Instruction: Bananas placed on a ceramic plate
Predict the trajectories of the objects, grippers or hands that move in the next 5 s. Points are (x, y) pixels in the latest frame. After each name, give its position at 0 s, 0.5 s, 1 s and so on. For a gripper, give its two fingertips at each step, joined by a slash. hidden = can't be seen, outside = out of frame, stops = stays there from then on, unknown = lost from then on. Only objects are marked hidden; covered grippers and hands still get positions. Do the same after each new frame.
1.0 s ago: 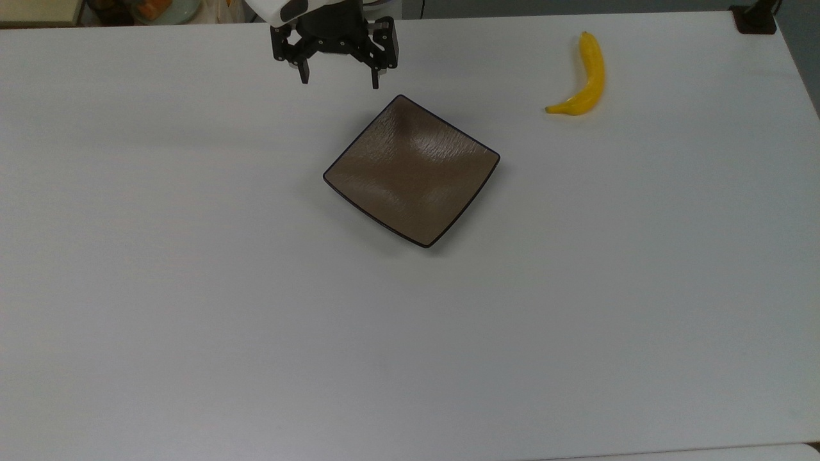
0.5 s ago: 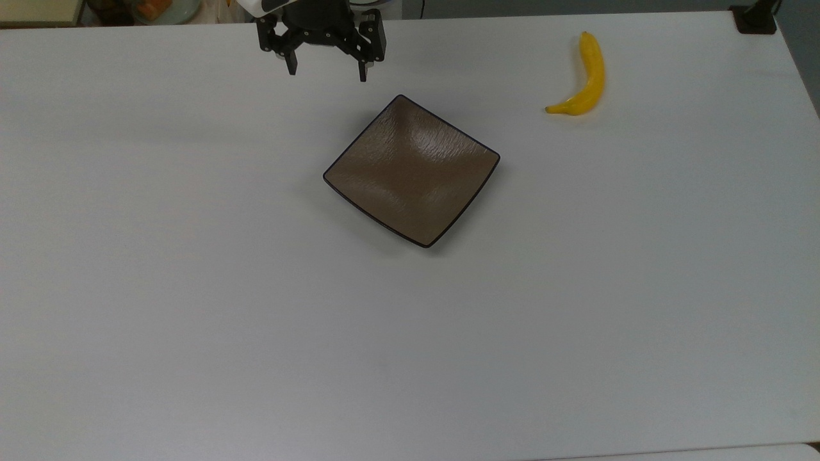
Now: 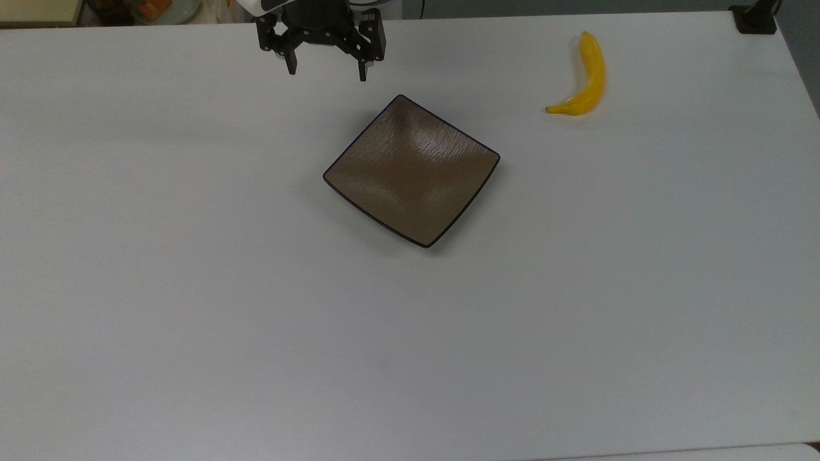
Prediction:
yellow banana: (588, 81) (588, 81) (588, 81) (588, 81) (588, 81) (588, 81) (588, 81) (586, 81) (580, 76) (556, 72) (514, 82)
gripper: (297, 70)/(361, 76) (303, 61)/(367, 67) (389, 40)/(453, 43) (467, 20)/(528, 22) (522, 15)/(579, 14) (551, 63)/(603, 62) (567, 66)/(615, 68) (578, 81)/(606, 82) (582, 83)/(597, 82) (554, 62)/(569, 60) (507, 86)/(523, 83)

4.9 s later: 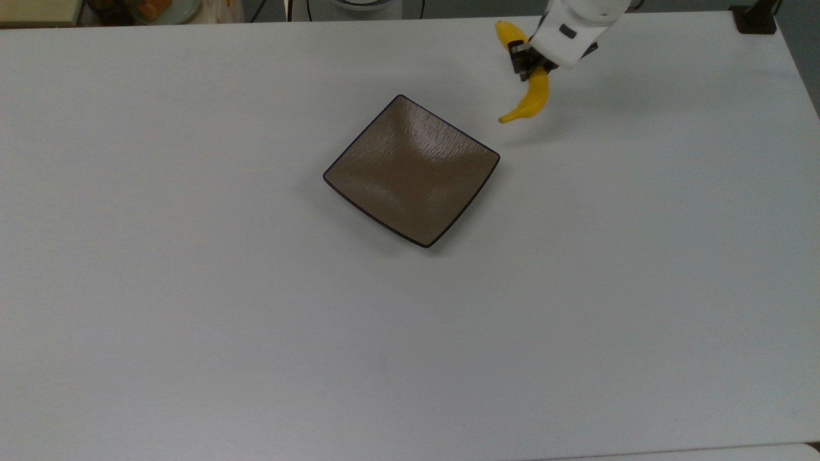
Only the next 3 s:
yellow banana: (529, 74) (477, 100) (440, 138) (420, 163) (412, 176) stops
gripper: (523, 76)/(539, 74) (475, 100)/(492, 99) (439, 135)/(459, 136) (420, 148)/(477, 156) (405, 141)/(466, 147) (365, 106)/(428, 110) (320, 77)/(387, 81)

